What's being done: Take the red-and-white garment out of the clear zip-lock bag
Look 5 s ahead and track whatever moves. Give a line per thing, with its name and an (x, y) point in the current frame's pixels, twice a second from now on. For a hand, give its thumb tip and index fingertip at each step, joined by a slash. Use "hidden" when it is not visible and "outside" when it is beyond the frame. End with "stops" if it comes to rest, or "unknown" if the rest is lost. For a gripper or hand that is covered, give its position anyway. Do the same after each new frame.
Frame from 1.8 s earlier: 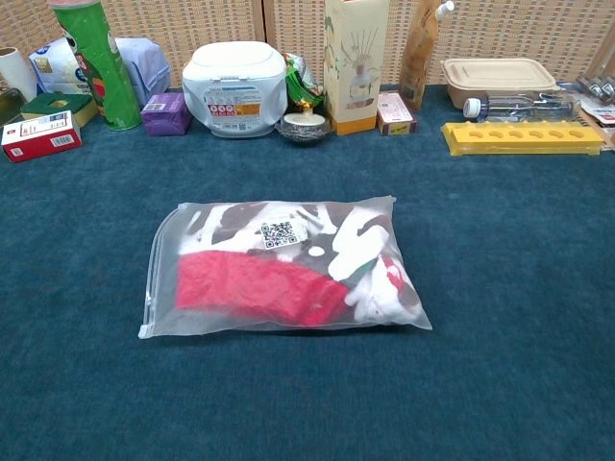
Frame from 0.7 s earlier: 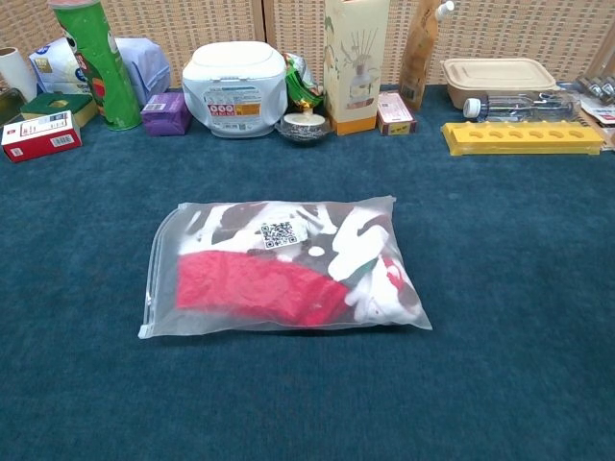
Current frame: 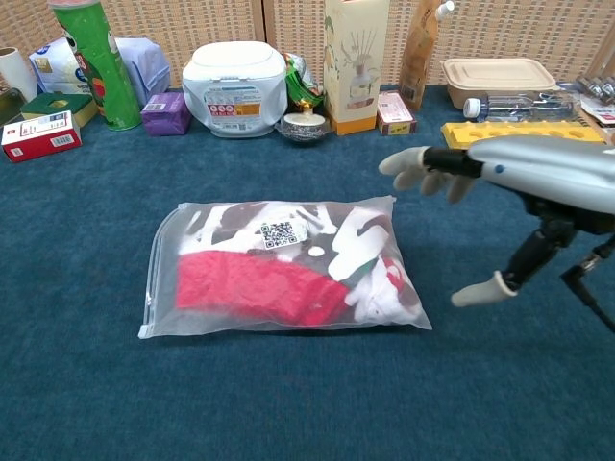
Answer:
clear zip-lock bag: (283, 268) (283, 268) (278, 261) (276, 258) (276, 260) (286, 259) (341, 220) (375, 213) (377, 225) (361, 230) (356, 228)
red-and-white garment: (293, 264) (293, 264) (290, 254) (289, 250) (290, 251) (295, 254) (344, 220) (377, 217) (384, 231) (372, 237) (366, 235)
left robot hand: outside outside outside outside outside outside outside outside (106, 134)/(146, 103) (150, 149)/(193, 113) (186, 169)/(241, 114)
right robot hand: (454, 300)/(381, 168) (358, 307)/(300, 195) (368, 263)/(306, 164) (355, 258)/(280, 174) (333, 273)/(254, 200) (315, 275)/(264, 211) (345, 249)/(307, 189) (376, 245)/(339, 184) (387, 255)/(344, 189) (377, 262)/(332, 188) (373, 261)/(327, 184)

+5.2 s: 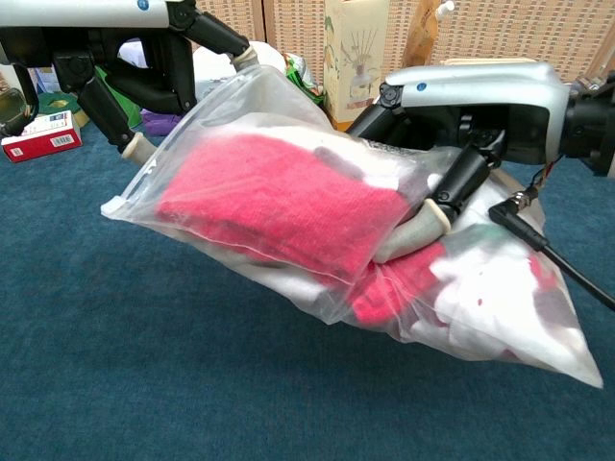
clear zip-lock bag: (357, 227) (357, 212) (358, 222) (363, 226) (346, 230) (352, 265) (379, 258) (379, 267) (367, 290) (381, 290) (386, 290)
red-and-white garment: (367, 233) (366, 221) (367, 227) (372, 230) (352, 234) (354, 267) (373, 258) (374, 267) (363, 293) (379, 293) (382, 291)
left robot hand: (190, 175)/(252, 110) (199, 161)/(281, 97) (212, 160)/(271, 129) (223, 180)/(258, 149) (229, 201)/(257, 176) (252, 255)/(272, 232) (250, 255)/(270, 234) (253, 250)/(272, 230) (266, 250)/(281, 229) (281, 244)/(295, 223) (287, 233)/(301, 215)
right robot hand: (375, 259)/(329, 182) (376, 247)/(332, 168) (378, 249)/(334, 174) (376, 247)/(337, 178) (359, 248)/(332, 192) (378, 269)/(353, 223) (443, 242)/(394, 180) (507, 239)/(447, 171) (581, 244)/(512, 162) (604, 273)/(525, 183) (583, 340)/(492, 254)

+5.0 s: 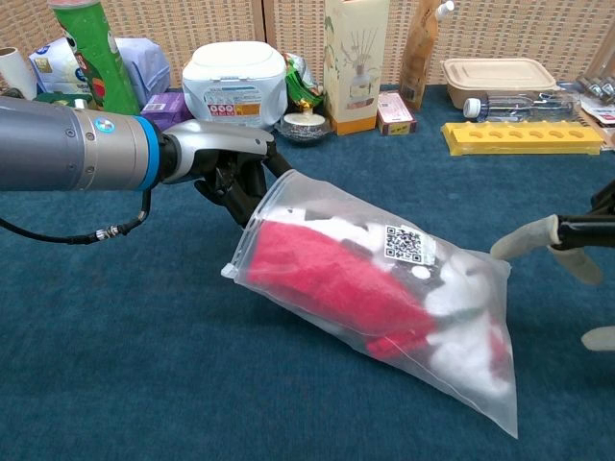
clear zip-lock bag: (386, 290) (388, 289) (397, 289) (398, 290) (394, 290) (389, 281) (399, 270) (428, 248) (488, 240) (490, 240) (471, 238)
red-and-white garment: (382, 291) (385, 289) (392, 287) (395, 287) (390, 286) (382, 279) (370, 255) (327, 213) (269, 209) (255, 204) (250, 233)
left robot hand: (287, 233)/(301, 215) (293, 226)/(305, 209) (302, 217)/(313, 203) (304, 215)/(315, 202) (302, 214)/(312, 201) (295, 209)/(306, 196) (258, 191)/(265, 177) (209, 162)/(216, 148) (181, 134)/(189, 124) (166, 134)/(176, 121) (89, 137)/(121, 52)
right robot hand: (583, 340)/(492, 254) (550, 363)/(445, 294) (540, 391)/(433, 350) (508, 393)/(438, 381) (485, 390)/(450, 383) (491, 376)/(456, 365) (529, 344)/(500, 333) (567, 302)/(544, 290) (613, 255)/(598, 246) outside (613, 216)/(596, 146)

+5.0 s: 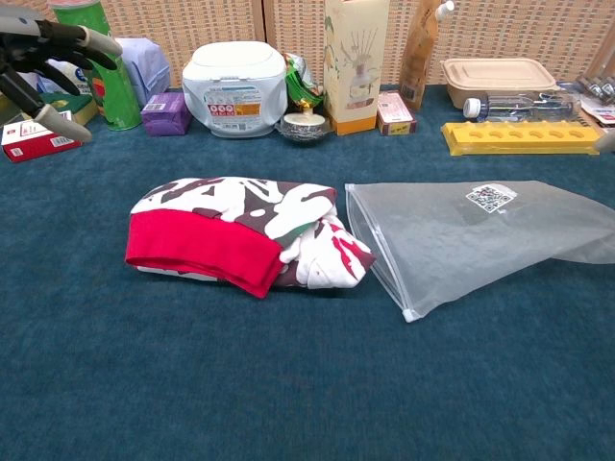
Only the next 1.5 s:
left robot hand: (89, 137)/(121, 52) (17, 113)/(39, 18) outside outside

